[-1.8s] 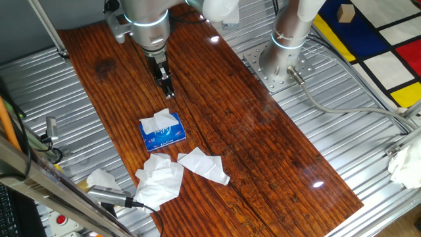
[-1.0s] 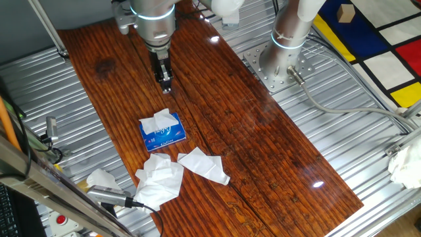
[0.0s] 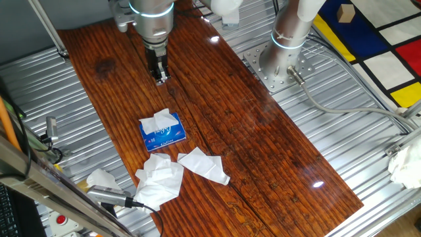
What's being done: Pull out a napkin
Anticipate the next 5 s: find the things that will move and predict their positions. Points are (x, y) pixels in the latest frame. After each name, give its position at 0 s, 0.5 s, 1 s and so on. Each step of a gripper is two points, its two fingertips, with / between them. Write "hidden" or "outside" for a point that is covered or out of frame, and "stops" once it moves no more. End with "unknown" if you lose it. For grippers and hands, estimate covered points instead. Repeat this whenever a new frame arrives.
gripper: (158, 82)/(158, 82) (150, 80)/(150, 80) (147, 81)/(147, 79) (145, 88)/(141, 80) (140, 94)/(136, 85) (138, 99)/(132, 86) (136, 103)/(130, 90) (139, 111)/(133, 95) (142, 115)/(136, 97) (145, 118)/(141, 104) (145, 122)/(141, 108)

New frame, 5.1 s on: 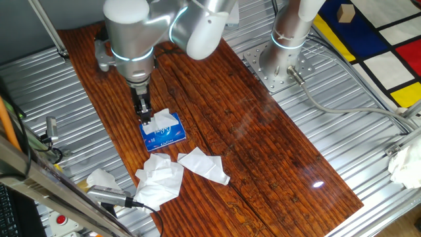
gripper: (145, 122)/(141, 109) (147, 124)/(142, 110) (151, 126)/(147, 111) (152, 125)/(148, 115) (148, 125)/(144, 115) (146, 123)/(143, 113) (149, 121)/(146, 112) (154, 112)/(152, 107) (159, 108)/(158, 103) stops

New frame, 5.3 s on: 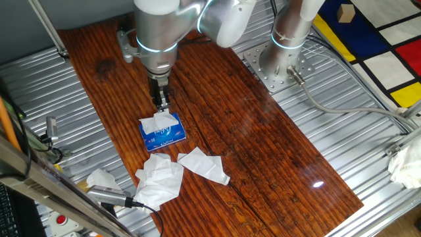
gripper: (159, 110)/(157, 106) (155, 113)/(153, 108) (155, 116)/(152, 107) (155, 119)/(152, 110) (155, 120)/(151, 111) (154, 120)/(152, 112) (153, 118)/(152, 113) (152, 119)/(150, 111) (154, 121)/(151, 112) stops

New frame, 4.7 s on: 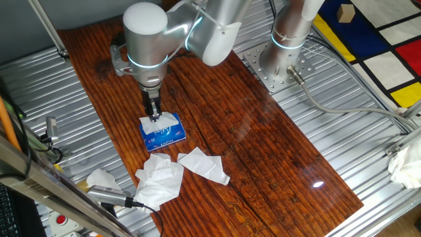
gripper: (153, 121)/(150, 113) (152, 119)/(151, 114) (151, 116)/(151, 116) (149, 114)/(149, 114) (147, 112)/(147, 112) (146, 110)/(146, 110) (146, 108)/(146, 108) (146, 106)/(146, 106) (145, 105)/(145, 105) (145, 103)/(145, 103) (146, 101)/(146, 101)

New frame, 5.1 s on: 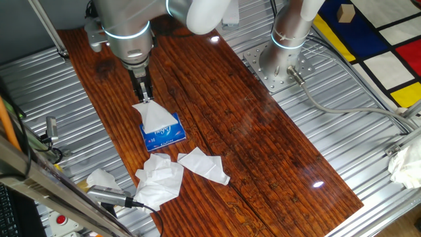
white paper napkin: (155, 117) (155, 116) (155, 115) (156, 115) (156, 115) (158, 115) (159, 115) (159, 113) (161, 111) (163, 107) (168, 101)
gripper: (146, 101)/(146, 101) (146, 99)/(146, 99) (147, 97)/(147, 97) (148, 96)/(148, 96) (149, 96)/(149, 96) (153, 97)/(153, 97) (155, 95)/(155, 95) (156, 93)/(156, 93) (159, 89)/(159, 89) stops

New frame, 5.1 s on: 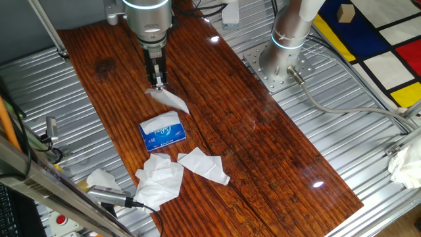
white paper napkin: (168, 100) (169, 104) (167, 111) (165, 117) (164, 121) (164, 123) (165, 125) (166, 123) (165, 121) (164, 119) (163, 117)
gripper: (158, 90)/(158, 90) (156, 93)/(156, 93) (153, 99)/(153, 99) (150, 107)/(150, 107) (149, 112)/(149, 112) (148, 114)/(148, 114) (151, 115)/(151, 115) (151, 112)/(151, 112) (153, 106)/(153, 106) stops

